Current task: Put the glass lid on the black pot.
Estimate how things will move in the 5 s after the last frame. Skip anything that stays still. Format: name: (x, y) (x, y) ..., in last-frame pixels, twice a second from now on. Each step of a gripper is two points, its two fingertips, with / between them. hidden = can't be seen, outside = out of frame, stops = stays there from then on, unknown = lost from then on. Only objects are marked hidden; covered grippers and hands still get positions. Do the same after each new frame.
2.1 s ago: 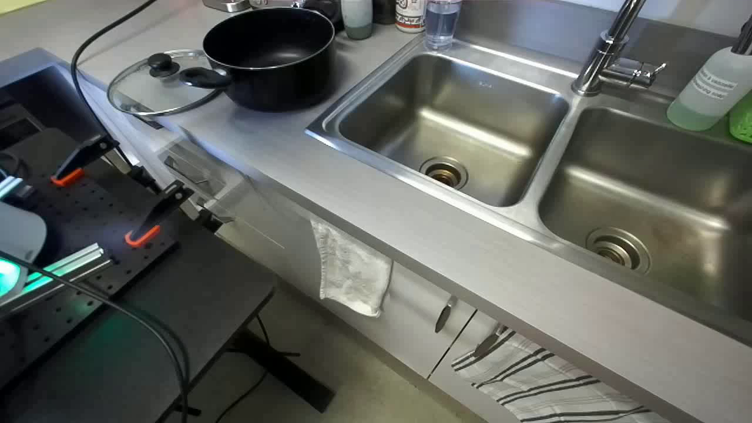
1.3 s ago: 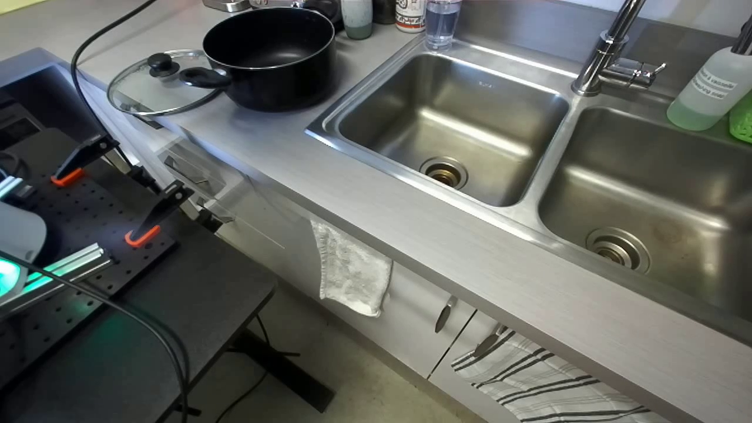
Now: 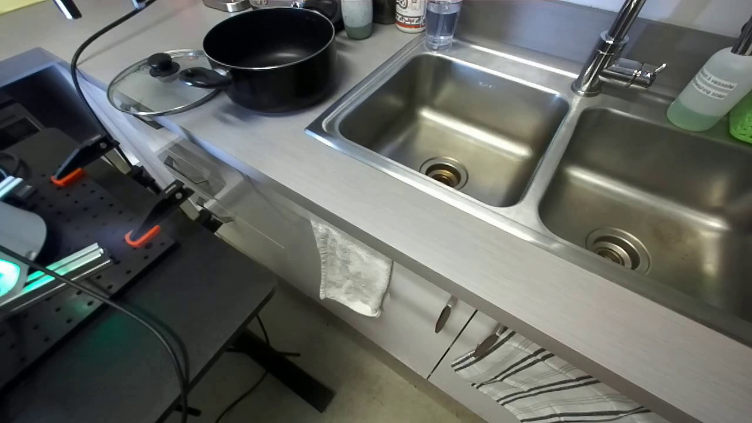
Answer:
glass lid with black knob: (167, 82) (167, 82) (167, 82) (167, 82) (166, 82) (164, 82) (156, 78) (119, 50) (112, 14) (137, 2) (174, 5)
robot gripper: (76, 18)/(141, 6) (93, 36)/(153, 22) (110, 54)/(166, 39) (126, 71)/(177, 54) (135, 71)/(177, 57) (142, 70)/(176, 59) (137, 65)/(164, 54) (96, 39)/(127, 28) outside outside outside

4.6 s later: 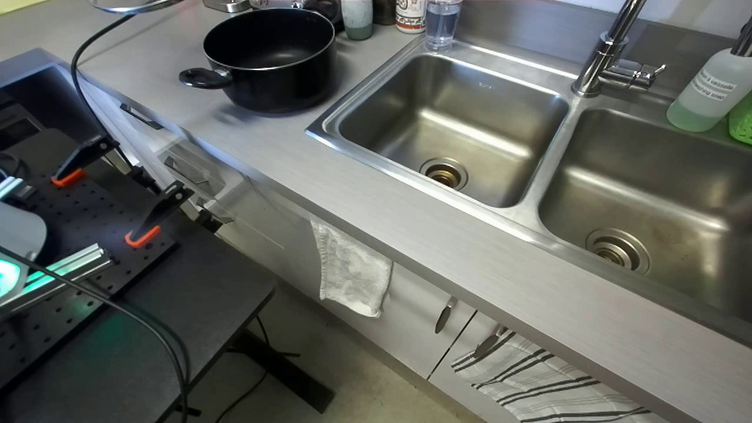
glass lid with black knob: (143, 0) (182, 6) (220, 13) (257, 19) (265, 28) (266, 31) stops

